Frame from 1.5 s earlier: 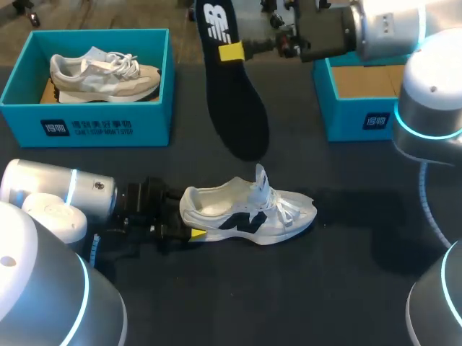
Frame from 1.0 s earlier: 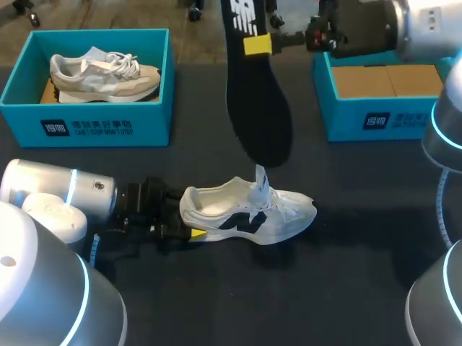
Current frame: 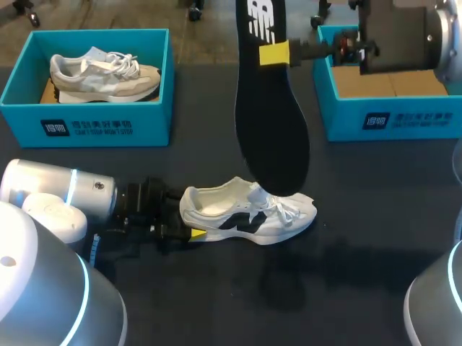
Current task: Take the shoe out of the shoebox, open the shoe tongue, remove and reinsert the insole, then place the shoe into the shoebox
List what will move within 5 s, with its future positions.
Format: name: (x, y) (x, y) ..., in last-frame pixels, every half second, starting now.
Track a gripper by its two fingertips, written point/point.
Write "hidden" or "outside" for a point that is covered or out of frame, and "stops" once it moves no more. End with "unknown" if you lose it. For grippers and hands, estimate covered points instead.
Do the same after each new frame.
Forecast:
black and blue insole: (271, 92) (268, 102) (265, 111) (263, 115) stops
robot's left gripper: (204, 205)/(205, 232) (204, 205)/(205, 232) (204, 205)/(205, 232) (202, 203)/(203, 233) (187, 196)/(186, 228) (185, 191)/(182, 223) (183, 184)/(179, 218) (190, 170)/(183, 204) (195, 166)/(186, 199) (199, 174)/(194, 208) (203, 174)/(200, 207)
robot's right gripper: (260, 57)/(260, 57) (253, 82)/(253, 82) (255, 85)/(256, 86) stops

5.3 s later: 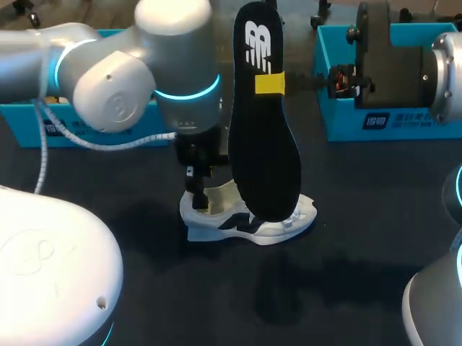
white sneaker with black logo: (248, 213) (248, 213) (248, 213) (248, 213) (248, 212) (245, 209) (237, 196) (235, 188) (235, 182) (235, 178) (243, 192)
robot's left gripper: (206, 177)/(203, 210) (208, 178)/(206, 210) (217, 175)/(217, 205) (232, 173)/(233, 201) (233, 184)/(233, 198) (235, 193)/(235, 194) (229, 176)/(228, 177) (228, 172)/(226, 172) (229, 171)/(228, 171) (243, 166)/(241, 166) (251, 179)/(249, 179)

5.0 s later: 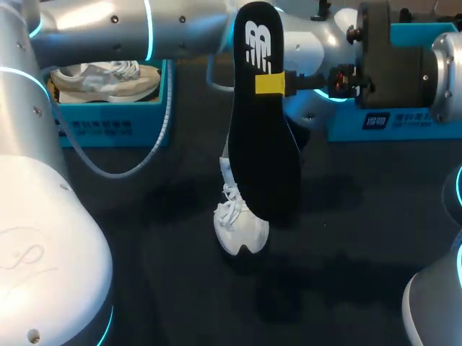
white sneaker with black logo: (243, 192) (234, 208) stops
black and blue insole: (263, 115) (263, 115) (263, 115) (288, 110) (313, 105) (344, 91) (337, 81) (331, 72) (324, 62) (313, 59) (291, 58)
robot's left gripper: (251, 179)/(249, 179) (247, 195)/(245, 194) (271, 177)/(246, 170) (283, 137)/(243, 135) (271, 105)/(228, 111) (262, 80)/(220, 96) (243, 58)/(207, 85) (235, 56)/(206, 90) (249, 37)/(227, 76) (250, 37)/(240, 78) (255, 44)/(254, 82)
robot's right gripper: (256, 86)/(256, 86) (256, 86)/(256, 86) (256, 86)/(256, 86) (269, 80)/(270, 81) (315, 68)/(315, 69) (350, 54)/(350, 55) (341, 38)/(341, 39) (330, 27)/(330, 28) (330, 27)/(330, 28) (321, 28)/(321, 29) (294, 26)/(294, 27)

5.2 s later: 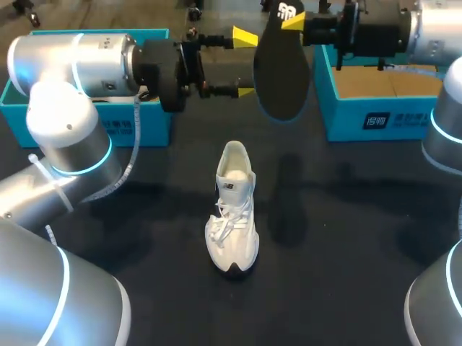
black and blue insole: (282, 57) (271, 63) (260, 69) (252, 73) (235, 78) (223, 80) (220, 78) (219, 71) (225, 70) (227, 68) (228, 78)
robot's left gripper: (257, 44)/(259, 82) (265, 47)/(267, 73) (265, 63)/(266, 65) (258, 62)/(258, 65) (238, 72)/(238, 75) (228, 73)/(228, 76) (227, 71)/(227, 74) (225, 64)/(225, 68) (229, 72)/(229, 75) (231, 67)/(231, 70) (230, 70)/(230, 70)
robot's right gripper: (282, 28)/(282, 29) (263, 37)/(263, 38) (262, 43)/(262, 44) (276, 34)/(276, 56) (308, 43)/(308, 80) (332, 44)/(329, 82) stops

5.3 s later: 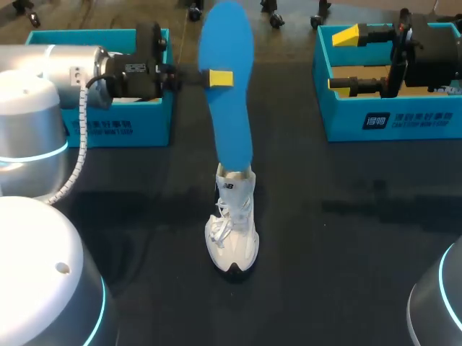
black and blue insole: (228, 84) (233, 100) (237, 113) (241, 112) stops
robot's left gripper: (232, 78)/(232, 78) (237, 89)/(237, 88) (241, 96)/(241, 93) (245, 93)/(245, 91) stops
robot's right gripper: (332, 45)/(328, 83) (326, 45)/(327, 83) (304, 40)/(318, 81) (288, 26)/(314, 68) (274, 15)/(312, 54) (264, 11)/(311, 39) (256, 18)/(311, 30) (250, 39)/(306, 36) (227, 46)/(282, 41) (205, 58)/(260, 56) (204, 59)/(259, 57)

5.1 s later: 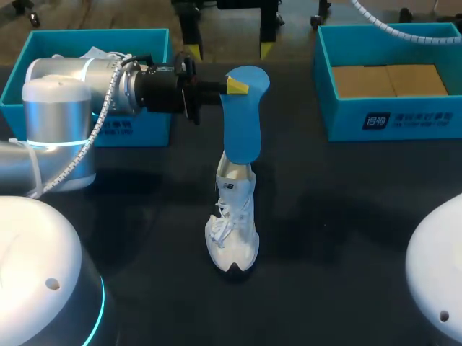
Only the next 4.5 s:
robot's right gripper: (204, 59)/(259, 57) (203, 57)/(258, 56) (218, 52)/(273, 53) (244, 57)/(297, 63) (265, 58)/(314, 71) (273, 59)/(315, 82) (277, 62)/(313, 86) (290, 76)/(316, 103) (292, 98)/(307, 124) (302, 96)/(308, 123)

